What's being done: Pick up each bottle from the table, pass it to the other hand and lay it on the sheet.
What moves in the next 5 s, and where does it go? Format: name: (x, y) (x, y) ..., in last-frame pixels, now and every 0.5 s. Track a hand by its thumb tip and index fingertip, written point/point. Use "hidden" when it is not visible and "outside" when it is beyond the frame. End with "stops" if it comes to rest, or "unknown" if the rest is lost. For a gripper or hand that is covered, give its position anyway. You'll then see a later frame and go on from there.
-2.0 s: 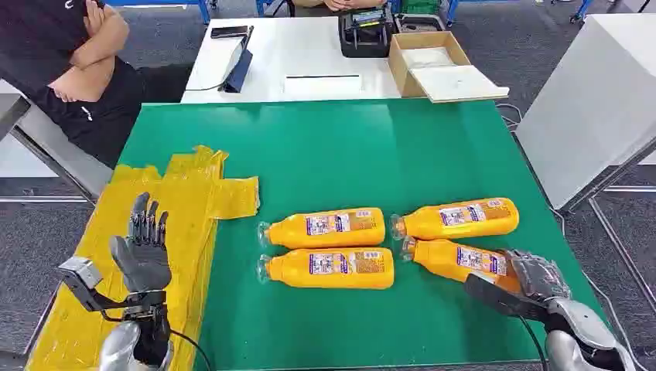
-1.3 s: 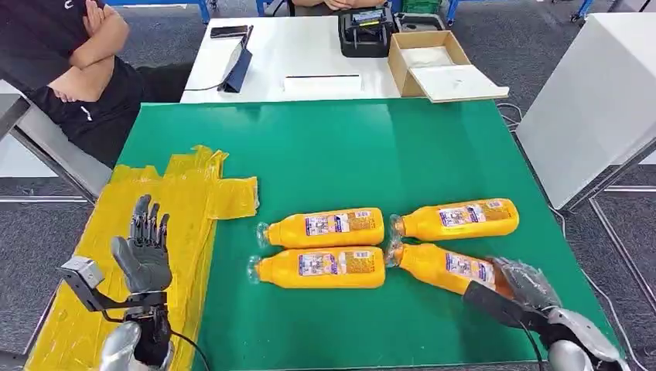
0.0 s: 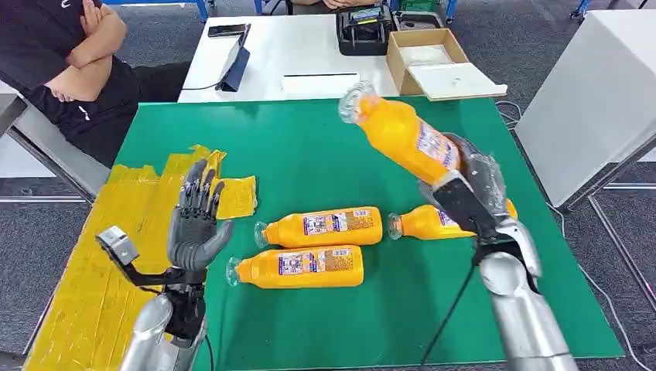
orange detergent bottle: (412, 141) (363, 123) (326, 125) (293, 145) (275, 163) (264, 170) (256, 170) (256, 173) (262, 180) stops
left robot hand: (230, 223)/(203, 160) (249, 212)/(223, 144) (265, 201)/(242, 130) (282, 197)/(253, 127) (288, 195)/(252, 125) (277, 183)/(241, 109) (274, 174)/(237, 97) (278, 178)/(252, 99) (281, 190)/(272, 109) (283, 189)/(278, 122) (277, 186)/(273, 140)
right robot hand: (423, 188)/(448, 135) (378, 175)/(403, 123) (343, 180)/(370, 127) (317, 199)/(340, 145) (299, 211)/(318, 160) (276, 218)/(297, 169) (262, 218)/(287, 173) (260, 221)/(286, 178) (262, 227)/(288, 186) (263, 224)/(291, 184) (269, 215)/(297, 167)
human hand on the left: (101, 12)/(88, 0) (99, 9)/(87, 0) (99, 8)/(86, 0) (99, 8)/(86, 0) (99, 8)/(86, 0) (99, 8)/(85, 0) (103, 9)/(91, 0) (111, 7)/(102, 0) (113, 3)/(104, 0) (104, 4)/(93, 0) (95, 5)/(83, 0)
human hand on the right: (53, 89)/(62, 101) (51, 87)/(59, 99) (50, 87)/(58, 99) (50, 87)/(58, 99) (50, 87)/(58, 99) (50, 87)/(58, 99) (52, 88)/(61, 100) (55, 78)/(62, 91) (51, 69)/(57, 82) (46, 80)/(54, 91) (45, 85)/(52, 95)

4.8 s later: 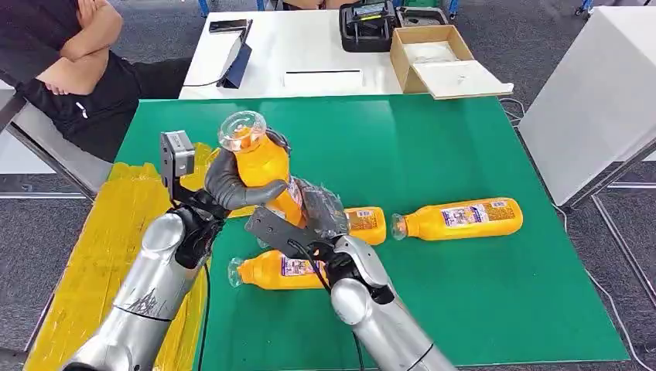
orange detergent bottle: (266, 174) (262, 190) (255, 199) (238, 178) (203, 130) (184, 129) (184, 186) (175, 211) (166, 215) (157, 219) (157, 219)
left robot hand: (285, 184)/(279, 136) (264, 188)/(263, 145) (245, 187)/(248, 148) (236, 163)/(231, 132) (221, 121)/(199, 96) (215, 141)/(204, 104) (215, 203)/(218, 162) (211, 226)/(210, 188) (206, 230)/(201, 191) (202, 235)/(193, 195) (187, 209)/(186, 159)
right robot hand: (263, 221)/(293, 179) (278, 205)/(303, 149) (304, 189)/(326, 121) (375, 176)/(401, 105) (442, 181)/(473, 111) (486, 217)/(519, 147) (501, 229)/(531, 154) (486, 218)/(512, 143) (459, 204)/(482, 133) (432, 190)/(452, 122) (434, 199)/(459, 134)

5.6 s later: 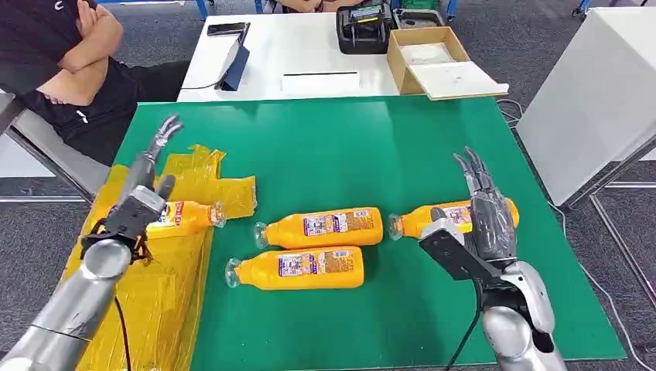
orange detergent bottle: (157, 219) (157, 219) (157, 219) (157, 219) (157, 198) (157, 176) (170, 60) (215, 77) stops
left robot hand: (170, 178)/(177, 116) (100, 164)/(113, 95) (97, 133)/(119, 71) (111, 133)/(130, 73) (108, 118)/(129, 61) (105, 102)/(127, 49) (92, 105)/(116, 48) (111, 123)/(105, 63) (82, 121)/(92, 59) (56, 140)/(73, 78) (31, 158)/(54, 96)
right robot hand: (437, 210)/(467, 148) (443, 219)/(489, 159) (516, 236)/(549, 172) (525, 235)/(550, 177) (490, 229)/(507, 178) (455, 222)/(463, 179) (456, 229)/(464, 190) (461, 244)/(474, 203) (461, 244)/(473, 204) (466, 236)/(478, 200) (471, 229)/(483, 196)
human hand on the left: (95, 11)/(82, 0) (98, 10)/(84, 0) (96, 10)/(82, 0) (115, 74)/(127, 72) (118, 115)/(121, 125) (121, 157)/(115, 178) (164, 76)/(191, 94) (205, 93)/(223, 109) (167, 72)/(178, 78) (147, 99)/(156, 105) (127, 126)/(135, 133)
human hand on the right: (44, 94)/(52, 104) (45, 93)/(53, 102) (45, 94)/(53, 104) (70, 82)/(79, 90) (104, 75)/(112, 83) (138, 68)/(146, 76) stops

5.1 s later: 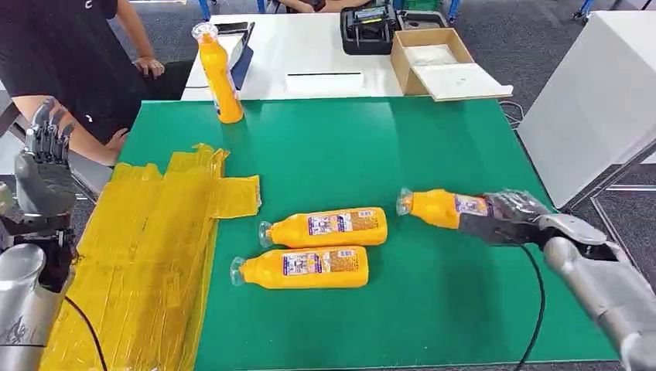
orange detergent bottle: (462, 211) (476, 146) (443, 114) (391, 121) (339, 137) (344, 137) (374, 117) (374, 84) (341, 54) (288, 70) (242, 97)
left robot hand: (26, 162)/(50, 99) (53, 189)/(52, 122) (108, 188)/(79, 116) (155, 170)/(122, 95) (200, 149)/(169, 72) (224, 150)/(197, 74) (245, 153)/(219, 75) (269, 148)/(248, 66) (278, 143)/(258, 59) (283, 130)/(244, 59) (264, 119)/(227, 44)
right robot hand: (472, 228)/(484, 195) (501, 169)/(501, 122) (472, 142)/(467, 90) (422, 154)/(419, 99) (371, 173)/(369, 116) (364, 180)/(375, 116) (378, 168)/(408, 103) (376, 141)/(414, 82) (345, 114)/(383, 56) (306, 128)/(334, 71) (269, 149)/(288, 95)

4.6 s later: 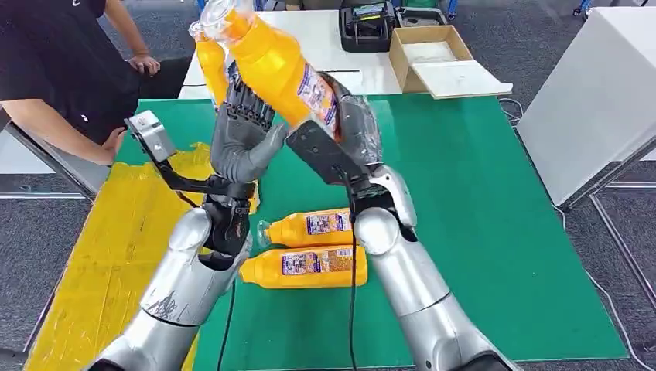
orange detergent bottle: (278, 73) (233, 104) (221, 107) (213, 108) (201, 116) (194, 120) (197, 119) (175, 121) (161, 136) (171, 161) (197, 192)
left robot hand: (284, 127)/(241, 59) (259, 117)/(223, 40) (258, 124)/(220, 47) (251, 125)/(219, 60) (240, 130)/(216, 77) (230, 133)/(215, 92) (236, 132)/(208, 77) (216, 131)/(174, 94) (196, 157)/(176, 100) (199, 183)/(190, 124) (217, 210)/(214, 159)
right robot hand: (298, 131)/(324, 74) (261, 154)/(279, 100) (249, 155)/(264, 106) (240, 157)/(256, 109) (229, 164)/(237, 110) (222, 169)/(234, 115) (251, 172)/(267, 103) (361, 161)/(379, 90) (419, 196)/(429, 116) (427, 204)/(433, 123) (403, 193)/(407, 117)

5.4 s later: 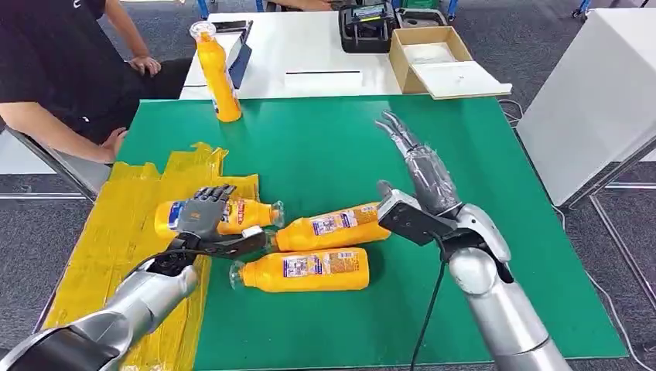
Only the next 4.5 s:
orange detergent bottle: (217, 217) (207, 196) (208, 187) (208, 189) (187, 93) (202, 98) stops
left robot hand: (232, 232)/(233, 188) (194, 199)/(178, 162) (130, 139)/(119, 105) (82, 125)/(85, 72) (111, 92)/(115, 48) (116, 94)/(125, 50) (110, 105)/(116, 61) (104, 113)/(107, 69) (97, 112)/(101, 65) (97, 102)/(100, 57)
right robot hand: (383, 184)/(385, 113) (352, 186)/(356, 116) (330, 224)/(343, 148) (322, 275)/(343, 206) (322, 293)/(346, 240) (322, 293)/(348, 247) (311, 290)/(338, 243) (301, 289)/(327, 240) (297, 291)/(321, 243) (297, 290)/(320, 243)
human hand on the left: (121, 129)/(127, 133) (127, 96)/(138, 102) (127, 145)/(135, 160) (187, 164)/(181, 192) (170, 108)/(199, 128) (192, 119)/(219, 130) (154, 122)/(169, 129) (123, 124)/(129, 128) stops

